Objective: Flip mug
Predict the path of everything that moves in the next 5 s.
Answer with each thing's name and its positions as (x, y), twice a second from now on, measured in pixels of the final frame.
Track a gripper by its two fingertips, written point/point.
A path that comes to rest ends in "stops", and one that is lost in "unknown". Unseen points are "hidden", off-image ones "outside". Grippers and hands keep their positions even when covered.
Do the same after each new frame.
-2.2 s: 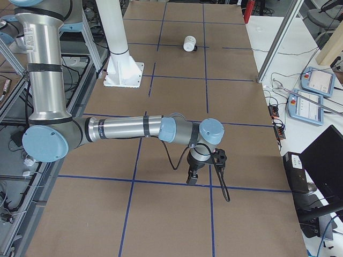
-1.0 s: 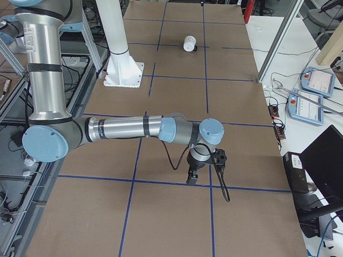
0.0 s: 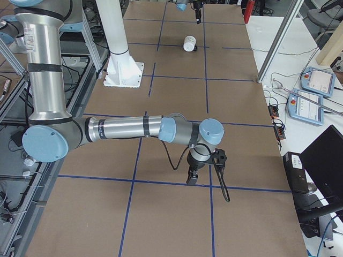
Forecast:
robot's left gripper: (197, 25)/(196, 26) (194, 29)/(194, 29) (192, 32)/(194, 30) (192, 37)/(193, 34) (192, 41)/(193, 38) (191, 42)/(192, 39) (189, 43)/(190, 41) (188, 43)/(188, 42) (185, 40)/(186, 40) (191, 38)/(191, 38) (196, 40)/(196, 40)

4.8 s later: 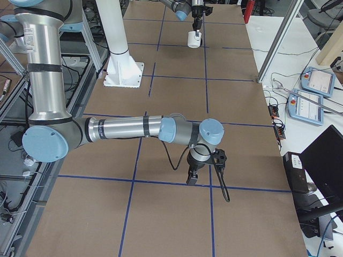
white mug with black handle: (195, 40) (197, 46) (196, 54) (194, 62) (192, 68) (190, 71) (187, 74) stops
robot's left gripper: (195, 39)/(195, 38) (197, 45)/(197, 45) (195, 54)/(195, 54) (193, 65)/(193, 65) (191, 71)/(191, 72) (188, 73)/(188, 74) (184, 75)/(184, 77) (185, 70)/(184, 77) (192, 55)/(191, 63) (201, 39)/(199, 46) (209, 23)/(205, 30)

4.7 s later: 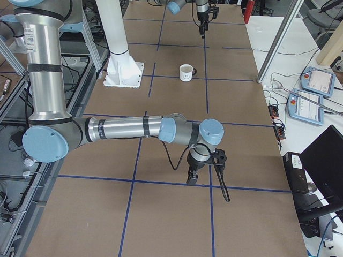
robot's left gripper: (205, 33)/(202, 40) (210, 18)/(205, 25) (208, 11)/(204, 16) (202, 2)/(199, 8) outside/(194, 4) outside/(192, 2) outside/(190, 0) stops

